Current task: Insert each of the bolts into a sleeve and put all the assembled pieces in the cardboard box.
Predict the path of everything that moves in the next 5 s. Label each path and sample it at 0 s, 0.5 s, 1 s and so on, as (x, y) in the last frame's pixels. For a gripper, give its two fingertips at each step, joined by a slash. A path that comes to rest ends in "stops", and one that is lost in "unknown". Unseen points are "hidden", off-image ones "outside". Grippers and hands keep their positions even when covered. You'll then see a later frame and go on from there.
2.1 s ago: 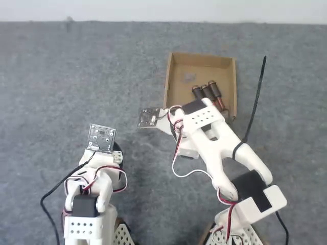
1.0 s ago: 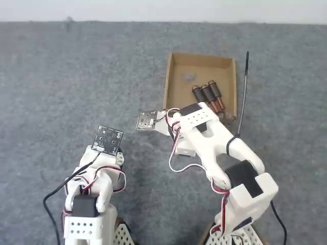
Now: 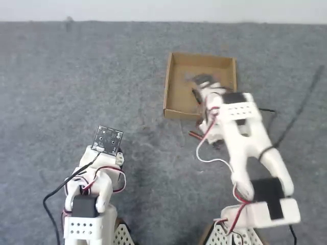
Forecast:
copper bolt: (206, 140) (206, 140) (206, 140) (206, 140) (206, 140) (206, 140) (206, 140) hidden hidden hidden (168, 145)
left gripper: (112, 145)/(115, 146) (112, 137)/(116, 137) (112, 128)/(116, 128) (119, 120)/(123, 120) (155, 122)/(158, 125) (183, 142)/(184, 149) (199, 137)/(199, 150) (206, 138)/(205, 150) (210, 140)/(210, 150) (203, 143)/(207, 149) (183, 140)/(188, 144)
right gripper: (216, 146)/(223, 141) (235, 153)/(243, 151) (254, 159)/(262, 161) (270, 165)/(278, 169) stops

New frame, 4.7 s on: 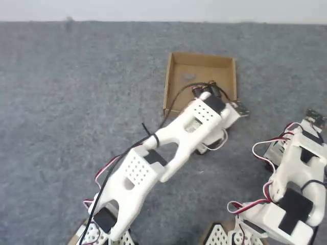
copper bolt: hidden (168, 145) (128, 142) (106, 140) (104, 141) (104, 141) (104, 141) (104, 141) hidden hidden hidden
black sleeve: hidden hidden hidden hidden (260, 72) (207, 64) (177, 94) (179, 106) (176, 113) (174, 121) (171, 128)
left gripper: (200, 144)/(205, 149) (171, 137)/(176, 140) (128, 132)/(133, 133) (105, 131)/(110, 131) (103, 131)/(108, 132) (103, 132)/(108, 132) (103, 132)/(108, 132) (103, 131)/(108, 132) (112, 122)/(118, 122) (122, 112)/(128, 113) (132, 103)/(137, 103)
right gripper: (269, 165)/(277, 170) (268, 166)/(276, 170) (268, 155)/(277, 159) (271, 113)/(281, 117) (254, 71)/(265, 73) (202, 63)/(214, 61) (172, 97)/(183, 91) (174, 108)/(185, 104) (171, 115)/(182, 111) (168, 122)/(179, 118) (165, 129)/(176, 126)

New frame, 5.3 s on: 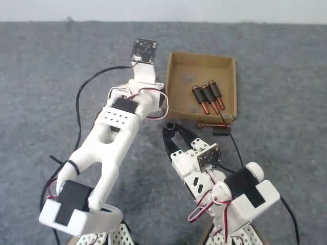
copper bolt: hidden (161, 78) (162, 88) (170, 103) (172, 99) (169, 101) (169, 105) (170, 110) (171, 117) (174, 126) (174, 126)
left gripper: (143, 102)/(148, 103) (157, 75)/(164, 75) (158, 85)/(165, 87) (167, 100)/(174, 102) (168, 95)/(175, 97) (165, 98)/(173, 99) (165, 102)/(173, 104) (166, 107)/(174, 109) (167, 113)/(175, 116) (166, 120)/(186, 128) (163, 118)/(186, 127)

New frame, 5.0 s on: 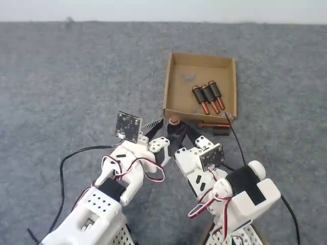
copper bolt: (174, 126) (174, 127) (179, 125) (194, 117) (208, 103) (215, 89) (226, 79) hidden (223, 90) stops
black sleeve: (174, 126) (174, 127) (179, 126) (194, 117) (208, 102) (215, 87) (227, 77) hidden hidden hidden hidden
left gripper: (163, 118)/(186, 127) (156, 115)/(181, 126) (127, 115)/(143, 117) (105, 128)/(108, 128) (105, 138)/(108, 138) stops
right gripper: (169, 127)/(180, 123) (169, 128)/(180, 124) (174, 126)/(185, 122) (188, 117)/(201, 114) (202, 102)/(214, 100) (209, 86)/(221, 85) (222, 76)/(232, 75) (218, 85)/(228, 83) (217, 87)/(230, 84) (215, 101)/(228, 96) (213, 118)/(225, 111)

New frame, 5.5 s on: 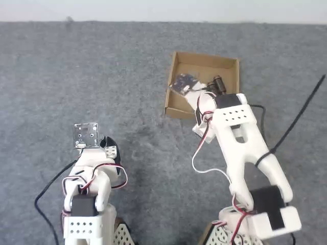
copper bolt: hidden hidden (212, 125) (212, 125) (212, 125) (205, 136) (205, 140) stops
right gripper: (212, 136)/(222, 126) (216, 139)/(223, 126) (220, 141)/(225, 127) (222, 139)/(226, 127) (223, 136)/(227, 127) (222, 138)/(227, 130) (236, 159)/(243, 154) (266, 163)/(275, 162) (281, 166)/(290, 167) (287, 169)/(297, 170) (288, 171)/(298, 172)

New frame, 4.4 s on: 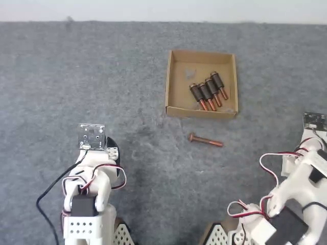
left gripper: (105, 137)/(108, 137) (105, 137)/(108, 137) (105, 137)/(108, 137) (105, 137)/(108, 137) (106, 131)/(110, 131) (121, 123)/(125, 122) (165, 137)/(171, 136) (186, 144)/(196, 142) (186, 142)/(199, 137) (189, 138)/(202, 133) (195, 139)/(209, 134)
right gripper: (287, 168)/(296, 169) (289, 170)/(298, 171) (288, 172)/(297, 173) (279, 176)/(288, 177) (259, 178)/(268, 180) (250, 178)/(259, 180) stops

